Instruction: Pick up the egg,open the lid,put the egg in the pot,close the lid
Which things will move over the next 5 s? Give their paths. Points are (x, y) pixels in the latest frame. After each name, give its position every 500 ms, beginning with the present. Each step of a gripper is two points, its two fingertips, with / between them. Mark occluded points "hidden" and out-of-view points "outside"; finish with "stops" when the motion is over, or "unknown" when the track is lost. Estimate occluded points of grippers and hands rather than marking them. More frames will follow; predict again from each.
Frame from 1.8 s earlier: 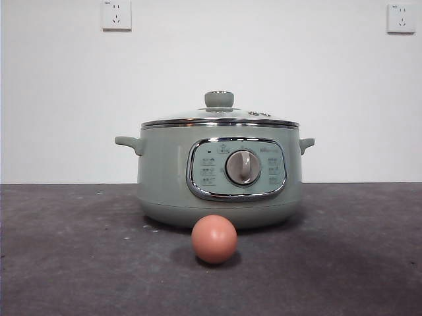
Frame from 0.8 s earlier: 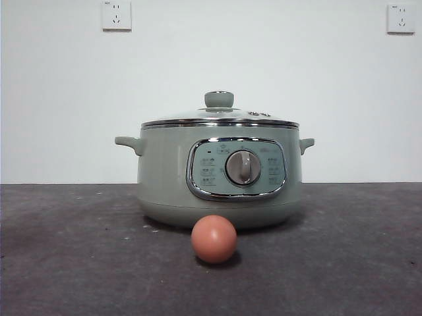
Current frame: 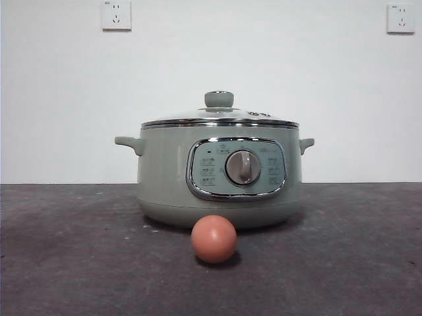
glass pot lid: (220, 113) (220, 113) (220, 113) (220, 113) (220, 113) (220, 113) (220, 113) (213, 88) (139, 15) hidden hidden
left gripper: outside outside outside (166, 40)/(200, 20) (200, 94)/(235, 85) (205, 109)/(238, 105) (210, 107)/(234, 105) (202, 76)/(227, 74) outside outside outside
right gripper: outside outside outside outside outside outside outside outside outside (214, 43)/(289, 90) (191, 146)/(272, 170)

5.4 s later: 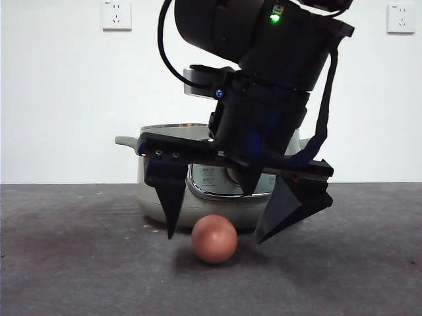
brown egg: (214, 239) (216, 236) (156, 139) (202, 30) (210, 120) hidden hidden hidden hidden hidden hidden
glass pot lid: hidden hidden hidden hidden hidden hidden hidden hidden (184, 41) (214, 91) (217, 109)
left gripper: outside outside outside outside outside outside outside outside (200, 65)/(226, 61) (203, 78)/(228, 75) (208, 100)/(232, 97)
right gripper: (169, 238)/(257, 242) (192, 235)/(239, 235) (128, 128)/(187, 140) (185, 23)/(221, 30) (197, 129)/(224, 129) (197, 162)/(228, 162) (196, 146)/(232, 146) outside outside outside outside

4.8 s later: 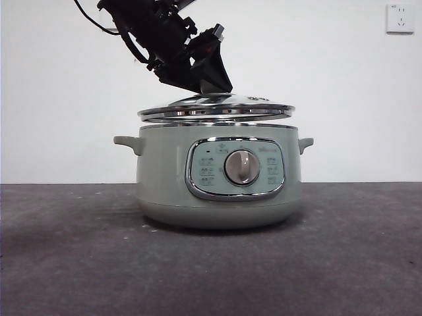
glass pot lid: (216, 105) (218, 113) stops
left gripper: (207, 93)/(231, 91) (209, 107)/(233, 105) (209, 106)/(233, 104) (202, 79)/(229, 70) outside outside outside outside outside outside outside

